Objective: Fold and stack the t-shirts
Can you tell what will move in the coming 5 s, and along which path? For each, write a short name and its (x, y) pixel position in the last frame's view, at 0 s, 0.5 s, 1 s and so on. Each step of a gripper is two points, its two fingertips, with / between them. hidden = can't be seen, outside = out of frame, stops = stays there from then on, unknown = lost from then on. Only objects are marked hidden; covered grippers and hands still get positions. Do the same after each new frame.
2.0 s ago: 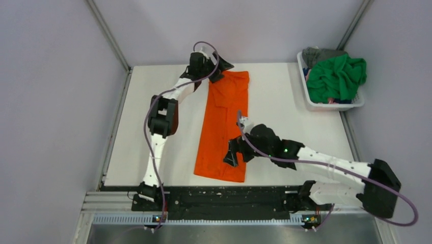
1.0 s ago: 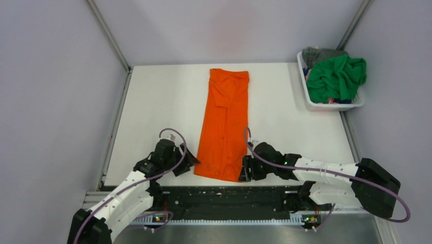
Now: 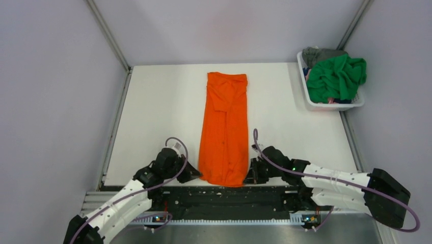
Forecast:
orange t-shirt: (225, 130) (225, 120) (226, 111) (226, 109) (225, 108) (225, 108) (225, 108) (225, 108) (226, 112) (226, 132) (227, 127)
robot's left gripper: (202, 175)/(202, 175) (212, 140)/(212, 140) (207, 115)/(207, 115) (206, 110)/(206, 110) (199, 111)/(211, 102) (191, 132)/(204, 123) (199, 139)/(206, 134) (205, 135)/(206, 135) (201, 141)/(201, 141) (198, 154)/(198, 154) (198, 130)/(198, 130)
robot's right gripper: (243, 182)/(243, 182) (242, 155)/(242, 155) (244, 127)/(244, 127) (244, 118)/(244, 118) (243, 112)/(252, 114) (246, 131)/(260, 133) (241, 143)/(250, 144) (242, 142)/(246, 143) (242, 147)/(242, 147) (245, 169)/(245, 169) (247, 142)/(247, 142)

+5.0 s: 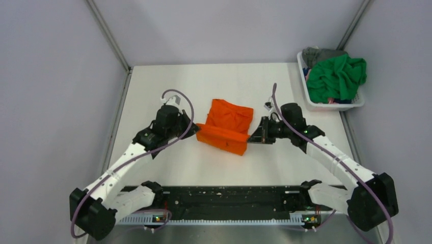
orange t-shirt: (227, 127) (226, 123) (226, 122) (225, 120) (226, 121) (218, 115) (183, 98) (154, 86) stops
robot's left gripper: (198, 128)/(198, 128) (202, 108)/(202, 108) (210, 100)/(211, 99) (199, 102)/(214, 95) (206, 116)/(213, 113) (213, 115)/(213, 115) (161, 94)/(161, 94) (136, 85)/(136, 85) (130, 83)/(145, 76) (144, 56)/(160, 50) (166, 66)/(176, 58)
robot's right gripper: (248, 141)/(248, 141) (251, 122)/(251, 122) (252, 116)/(254, 117) (254, 109)/(265, 114) (257, 123)/(269, 126) (261, 124)/(274, 127) (266, 121)/(281, 124) (267, 121)/(283, 124) stops

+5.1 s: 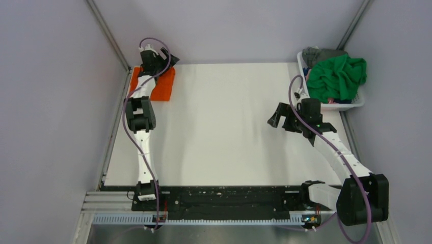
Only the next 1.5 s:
robot's left gripper: (169, 68)/(178, 59) (170, 69)/(179, 59) (182, 58)/(196, 51) (173, 144)/(191, 138)
robot's right gripper: (269, 121)/(285, 125) (269, 121)/(285, 125) (271, 123)/(288, 126) (279, 127)/(297, 132)

